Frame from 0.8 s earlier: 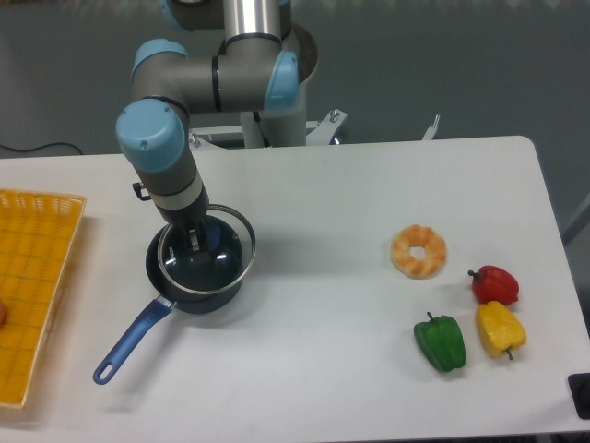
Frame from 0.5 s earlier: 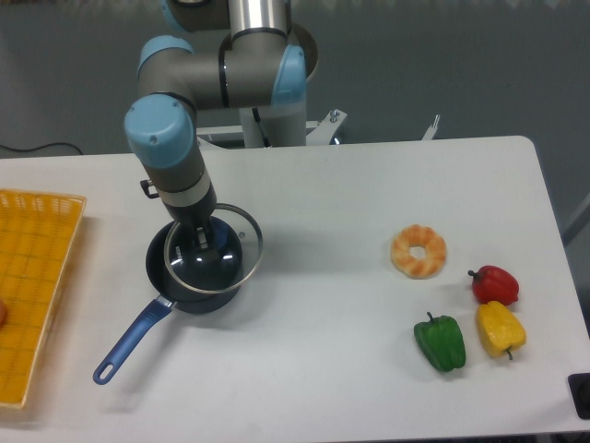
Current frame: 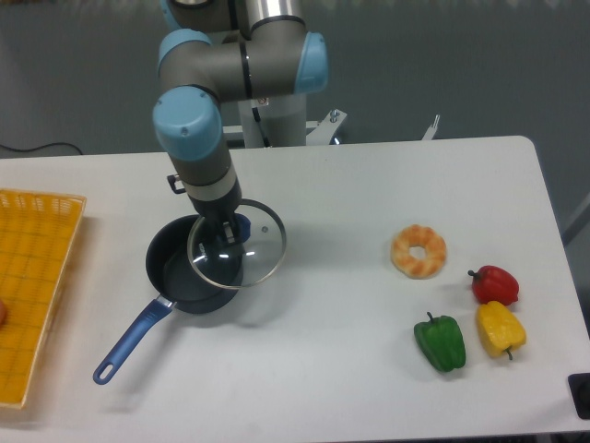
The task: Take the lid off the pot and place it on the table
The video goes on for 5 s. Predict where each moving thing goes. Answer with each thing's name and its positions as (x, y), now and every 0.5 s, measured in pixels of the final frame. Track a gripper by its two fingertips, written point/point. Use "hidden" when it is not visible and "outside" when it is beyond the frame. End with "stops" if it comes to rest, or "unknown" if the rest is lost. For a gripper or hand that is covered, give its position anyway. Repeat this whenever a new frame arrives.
glass lid with blue knob: (237, 244) (260, 243) (285, 242) (305, 244) (317, 255) (321, 269) (319, 275) (318, 280) (317, 283) stops
gripper: (238, 253)/(228, 222) (263, 252)/(252, 221) (288, 251)/(276, 220) (311, 252)/(299, 222) (324, 262)/(311, 232) (327, 278)/(314, 248) (324, 283)/(312, 253) (323, 288)/(311, 258) (322, 291)/(310, 261) stops

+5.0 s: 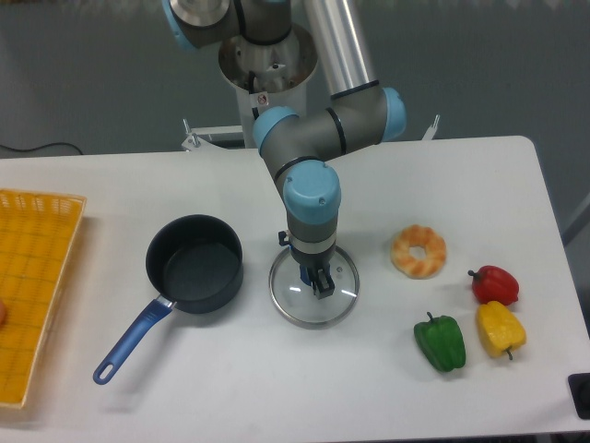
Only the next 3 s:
gripper: (319, 292)/(307, 262) (317, 292)/(305, 263) (317, 292)/(305, 263) (317, 292)/(304, 262) (317, 293)/(304, 260) (324, 296)/(306, 255) (338, 288)/(318, 247)

